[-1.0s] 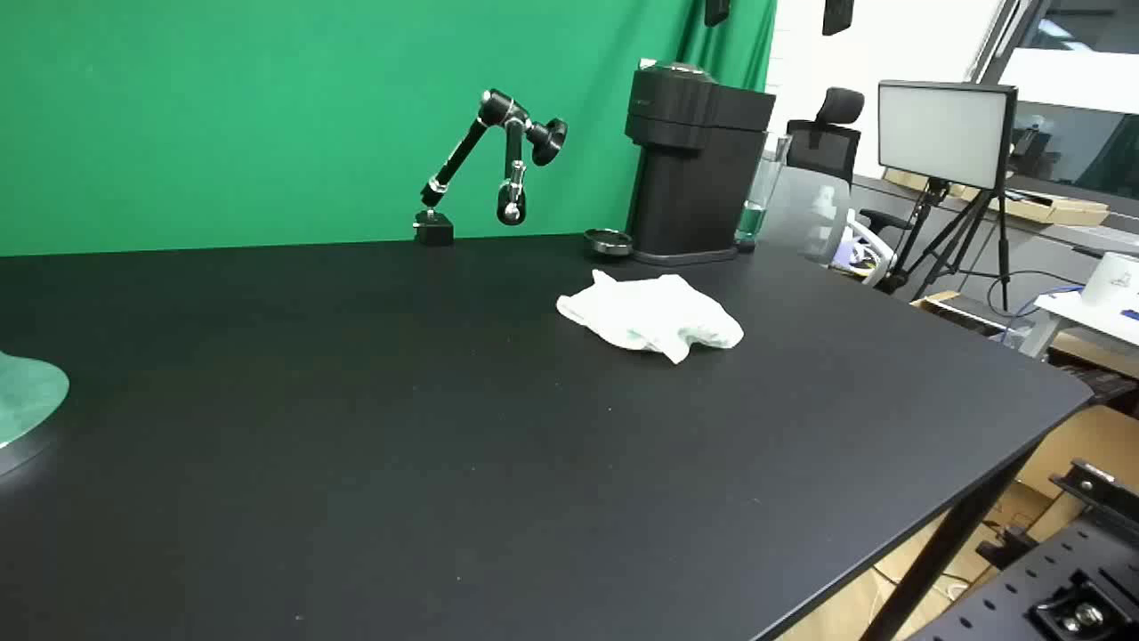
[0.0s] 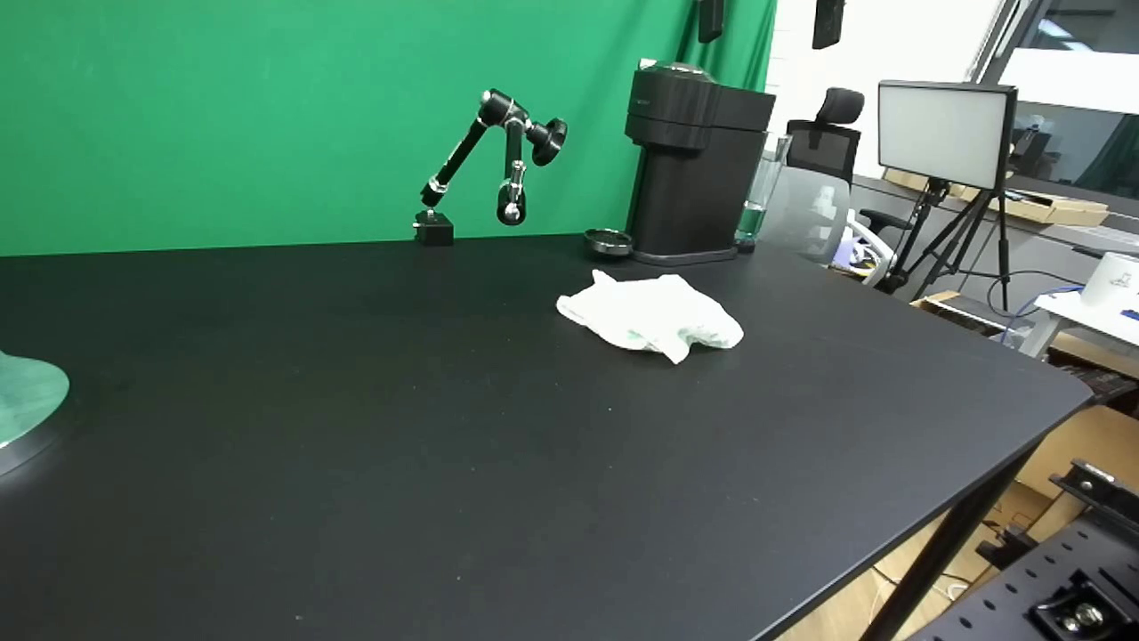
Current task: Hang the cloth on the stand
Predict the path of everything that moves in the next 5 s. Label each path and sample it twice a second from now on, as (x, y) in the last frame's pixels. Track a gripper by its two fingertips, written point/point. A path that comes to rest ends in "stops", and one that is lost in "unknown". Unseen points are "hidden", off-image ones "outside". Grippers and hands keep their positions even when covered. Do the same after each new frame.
white cloth: (651, 315) (651, 315) (651, 315) (651, 315) (651, 315) (651, 315) (650, 317) (649, 318) (635, 312) (596, 287) (546, 242)
gripper: (819, 45)/(715, 38) (770, 165)/(701, 179) (758, 222)/(707, 239) (706, 230)/(655, 248) (719, 250)/(667, 271) (734, 281)/(681, 302) (712, 304)/(667, 320) (686, 307)/(669, 312) (653, 296)/(652, 296) (582, 222)/(581, 222) (535, 144)/(534, 144)

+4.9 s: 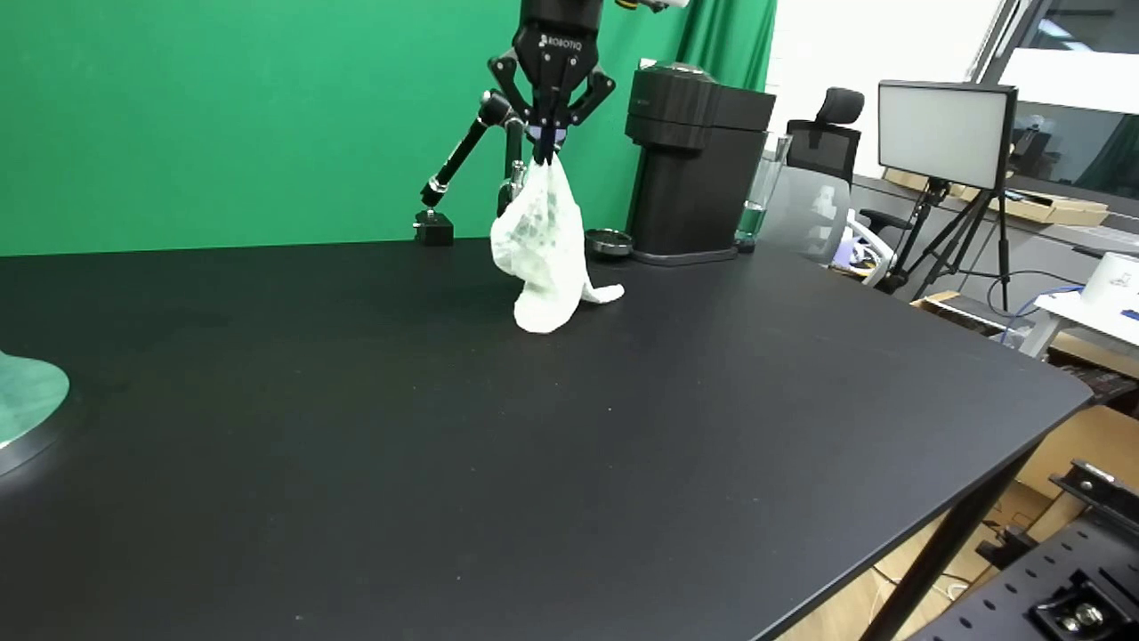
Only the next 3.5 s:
white cloth: (545, 249) (550, 223) (523, 200) (494, 185) (471, 184) (467, 178) (473, 193) (489, 230)
gripper: (542, 161)/(541, 161) (506, 107)/(505, 107) (441, 107)/(440, 107) (402, 150)/(401, 150) (386, 163)/(384, 163) (397, 165)/(396, 165) (366, 124)/(350, 123) (387, 110)/(305, 106)

